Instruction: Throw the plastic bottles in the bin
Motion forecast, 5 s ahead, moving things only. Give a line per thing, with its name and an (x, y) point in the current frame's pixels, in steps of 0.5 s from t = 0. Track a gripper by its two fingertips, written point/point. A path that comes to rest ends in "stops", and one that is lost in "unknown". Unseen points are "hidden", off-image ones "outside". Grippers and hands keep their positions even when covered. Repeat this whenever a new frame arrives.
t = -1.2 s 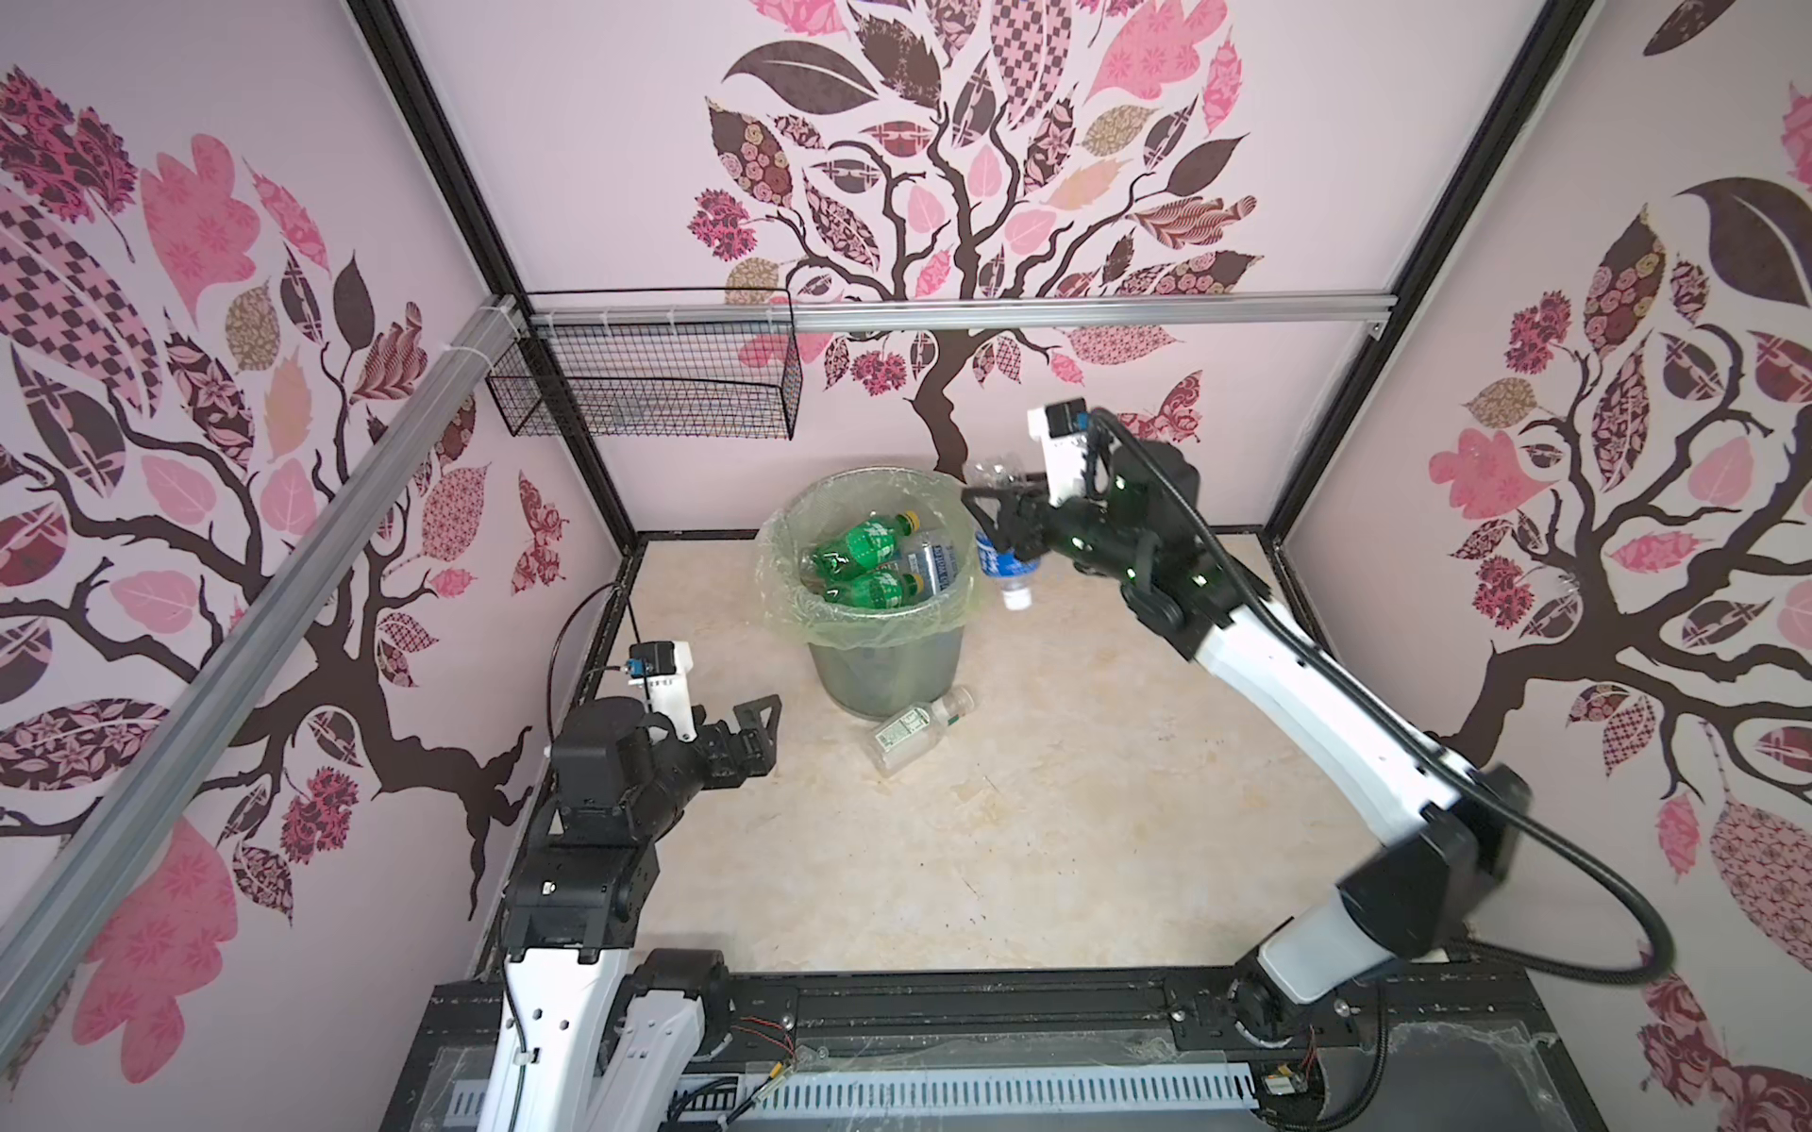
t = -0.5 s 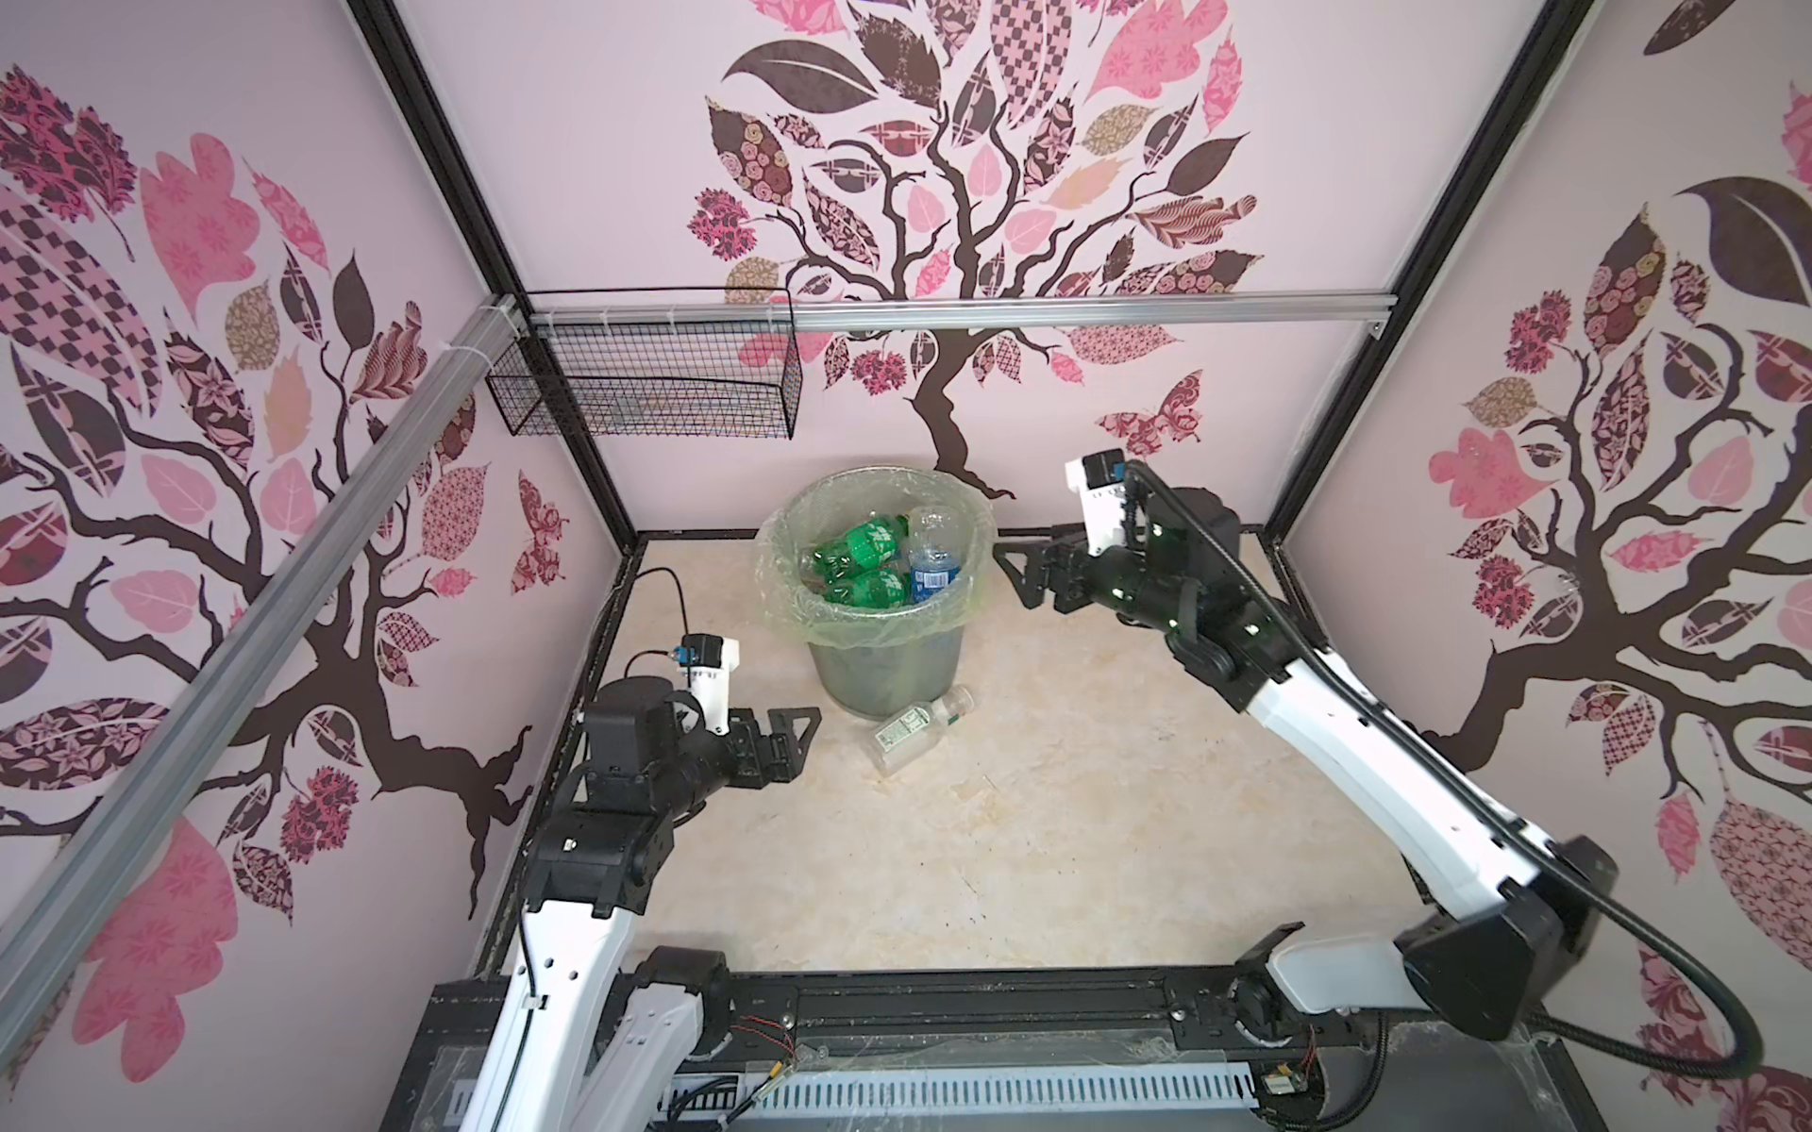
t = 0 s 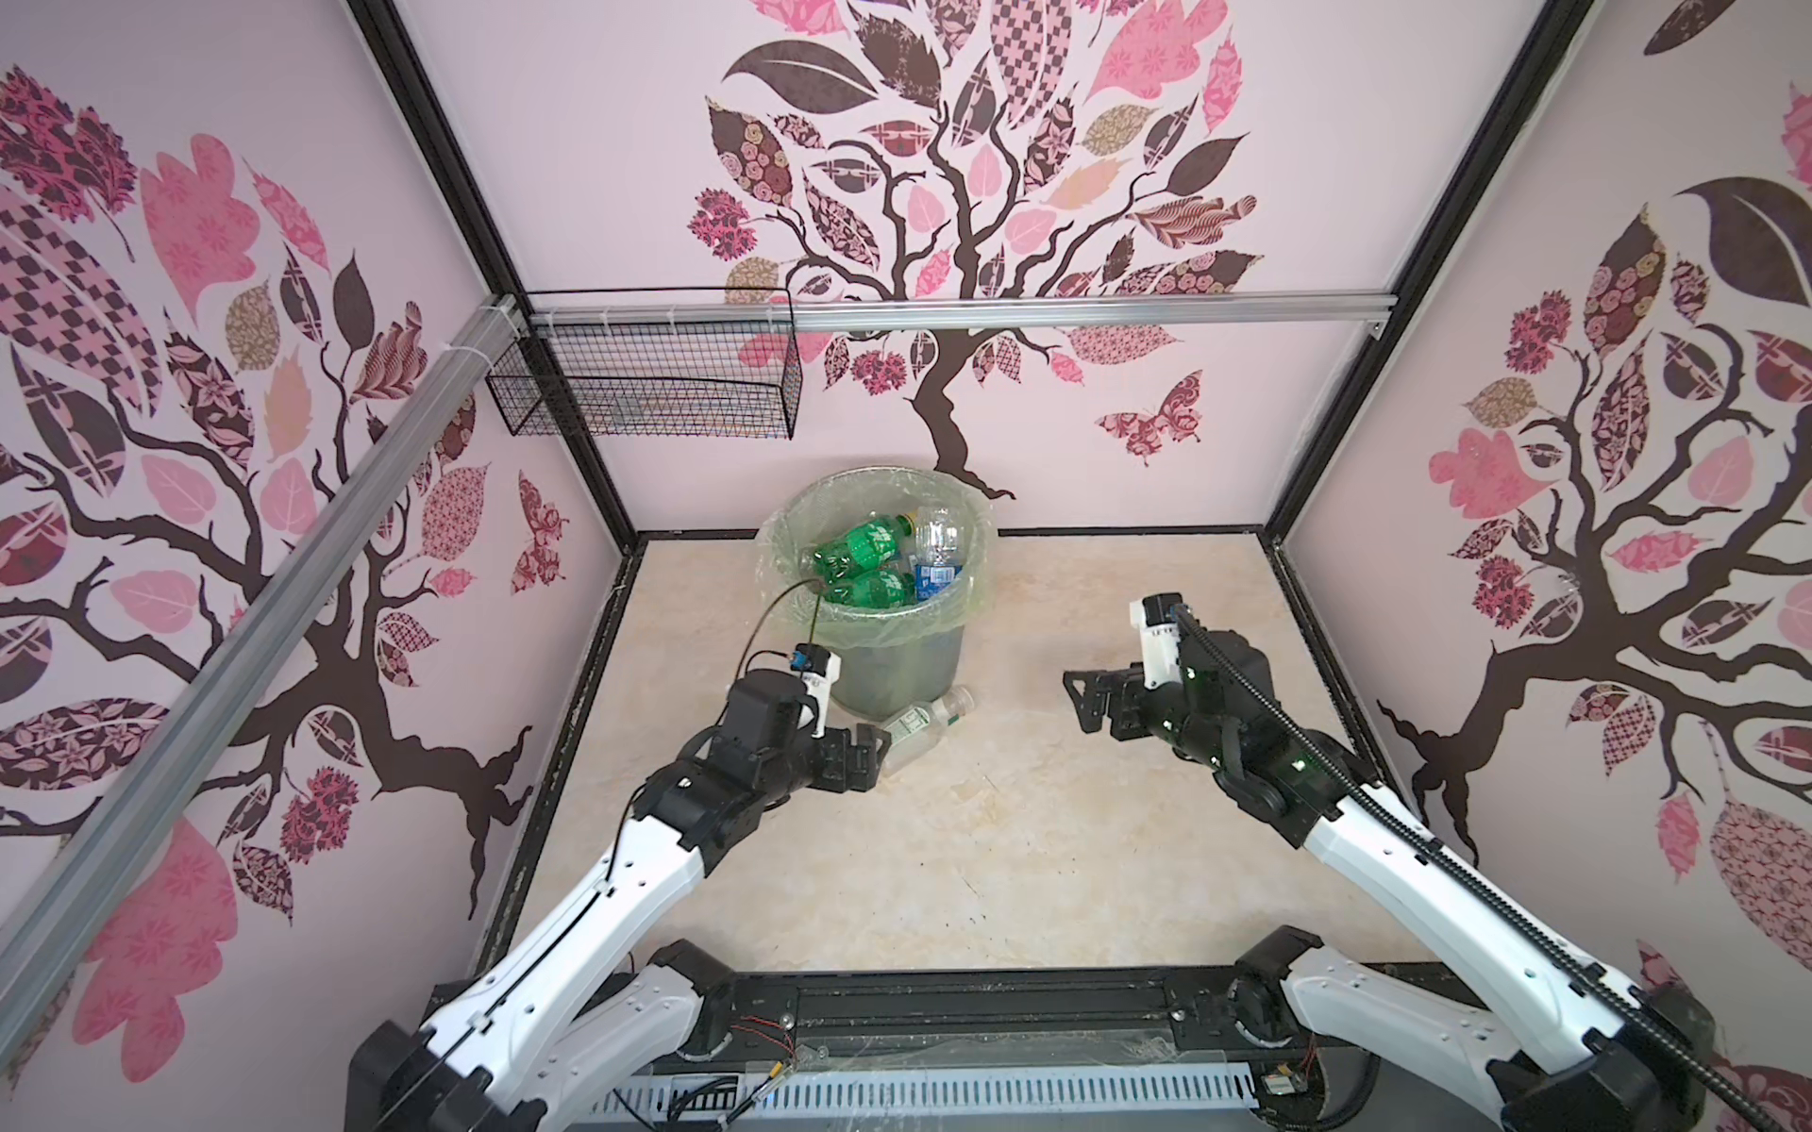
clear bottle with white label: (917, 730) (917, 730) (925, 728) (928, 731) (925, 736) (894, 725) (806, 707) (841, 577) (878, 505) stops
left gripper: (889, 733)/(875, 775) (903, 724)/(923, 747) (903, 734)/(932, 757) (901, 748)/(931, 770) (893, 760)/(927, 783) (853, 758)/(898, 782) (761, 744)/(822, 763) (817, 610)/(862, 627) (828, 575)/(843, 620) (753, 612)/(774, 656) (729, 655)/(766, 663)
right gripper: (1065, 674)/(1084, 727) (1076, 696)/(1096, 750) (1074, 705)/(1096, 758) (1076, 707)/(1096, 758) (1074, 706)/(1096, 758) (1074, 705)/(1096, 758) (1071, 705)/(1092, 757) (1067, 703)/(1088, 756) (1067, 702)/(1085, 756) (1089, 667)/(1097, 715) (1175, 644)/(1160, 684)

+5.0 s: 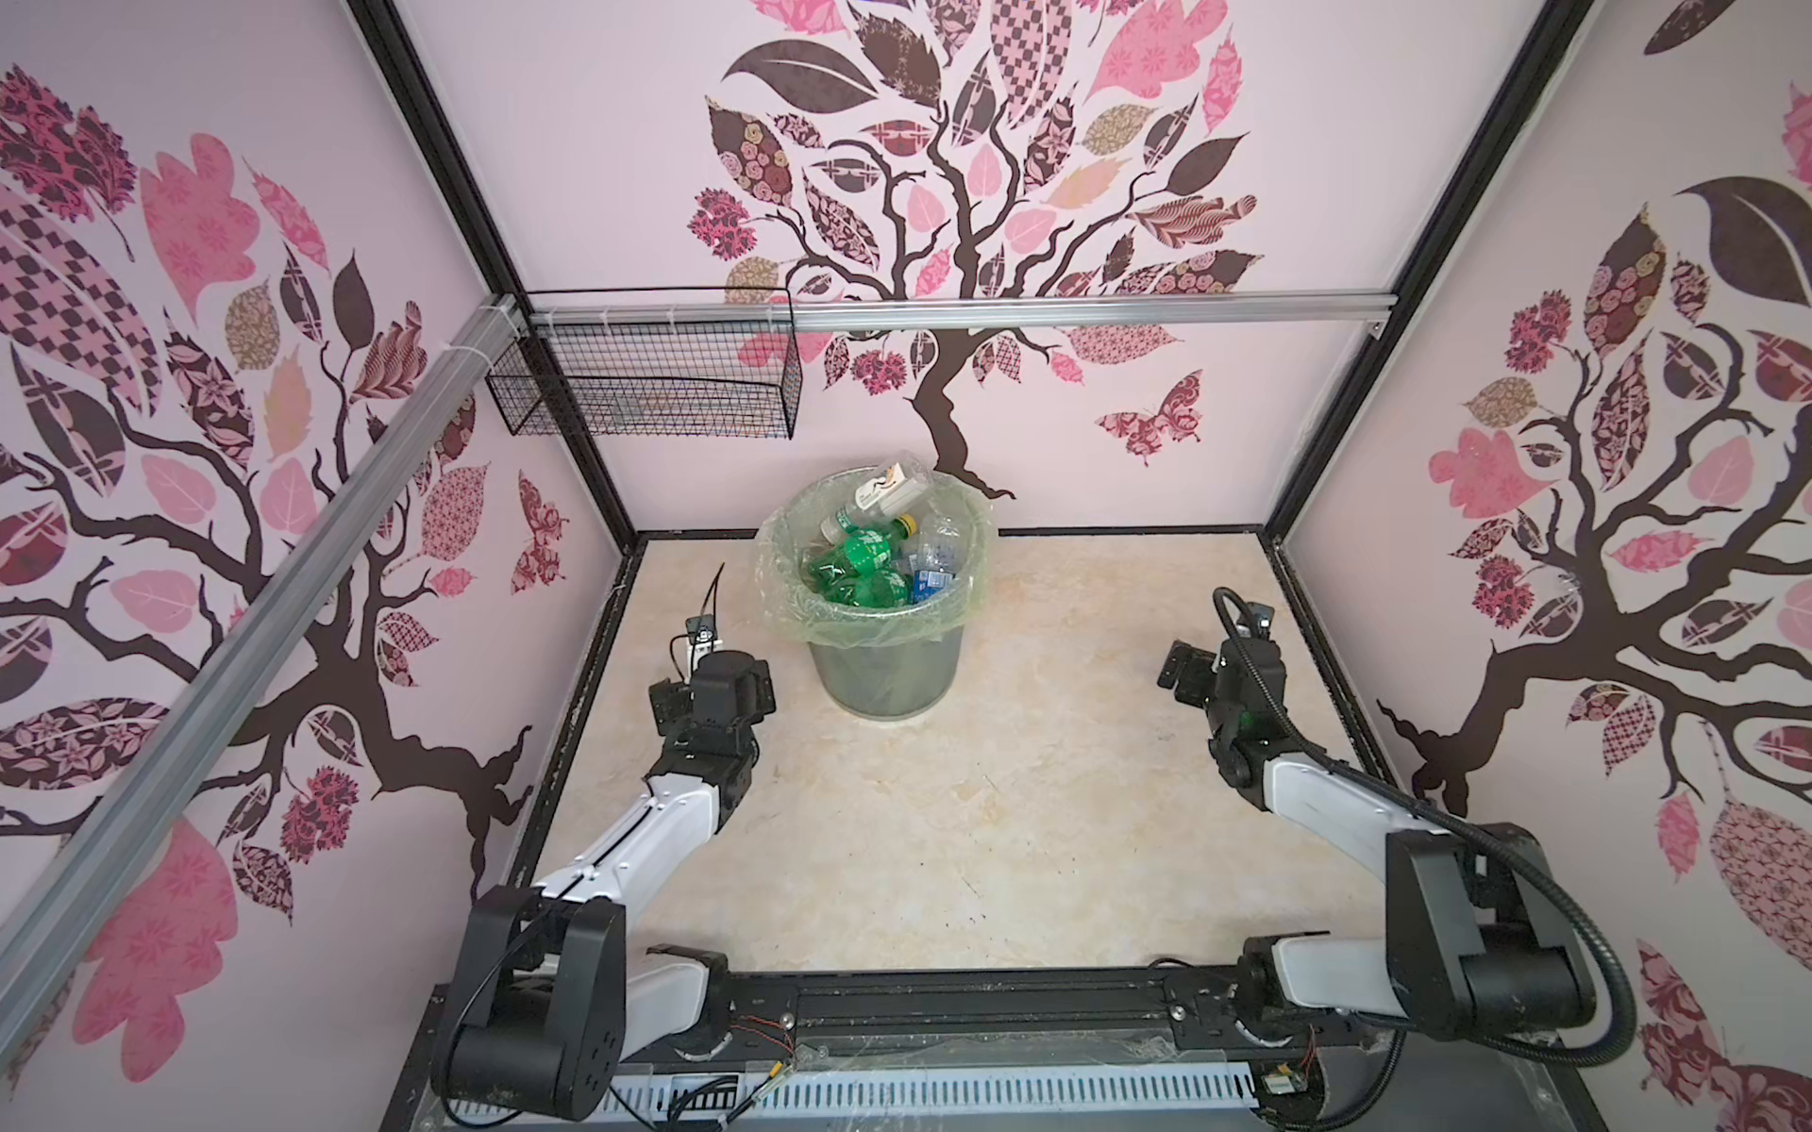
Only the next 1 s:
right gripper: (1175, 642)/(1161, 682) (1170, 665)/(1154, 711) (1169, 671)/(1152, 719)

